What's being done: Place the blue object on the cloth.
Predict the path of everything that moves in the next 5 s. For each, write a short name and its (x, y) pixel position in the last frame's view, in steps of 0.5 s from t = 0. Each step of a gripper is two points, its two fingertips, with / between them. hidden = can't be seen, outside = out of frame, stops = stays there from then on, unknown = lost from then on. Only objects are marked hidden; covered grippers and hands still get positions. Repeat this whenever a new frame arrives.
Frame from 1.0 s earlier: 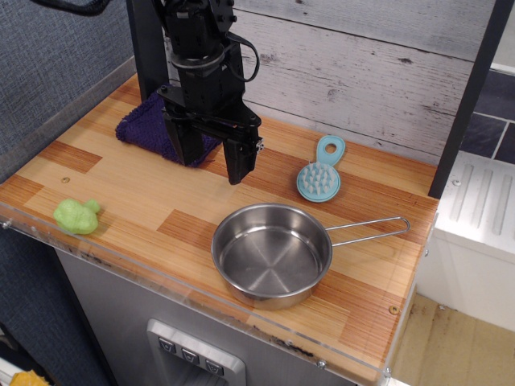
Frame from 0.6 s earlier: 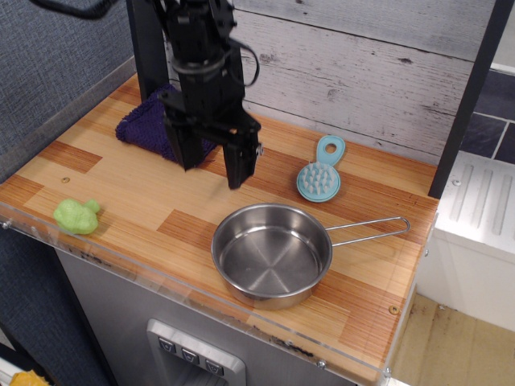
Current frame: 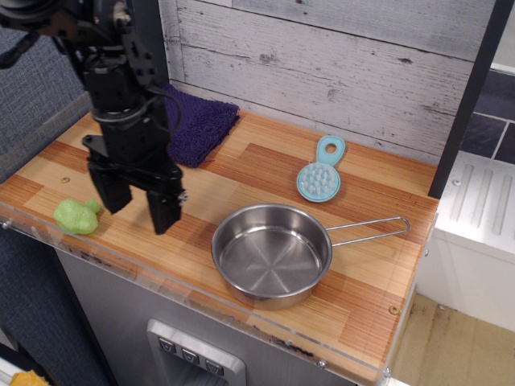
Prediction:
light blue scrub brush: (322, 170) (322, 170) (322, 170) (323, 168) (323, 165) (325, 159) (326, 159) (253, 124) (199, 105) (182, 97) (170, 109)
black robot gripper: (114, 211)/(161, 233) (103, 190)/(150, 210) (174, 186)/(228, 194) (258, 190)/(314, 194) (284, 182)/(341, 183) (297, 188)/(347, 191) (301, 189)/(347, 194) (221, 145)/(268, 153) (169, 124)/(207, 135) (152, 114)/(188, 124) (140, 113)/(181, 124)

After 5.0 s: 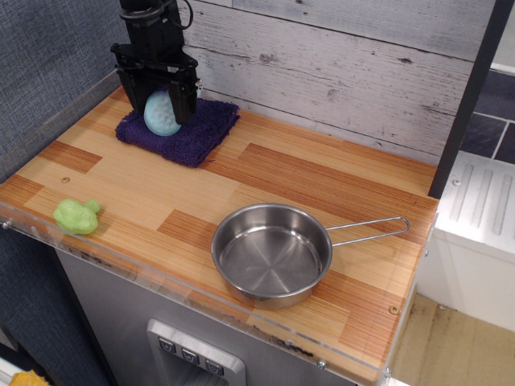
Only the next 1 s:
light blue scrub brush: (170, 109) (176, 112) (181, 113)
black robot gripper: (140, 113)/(181, 124) (162, 121)/(209, 131) (193, 133)/(248, 142)

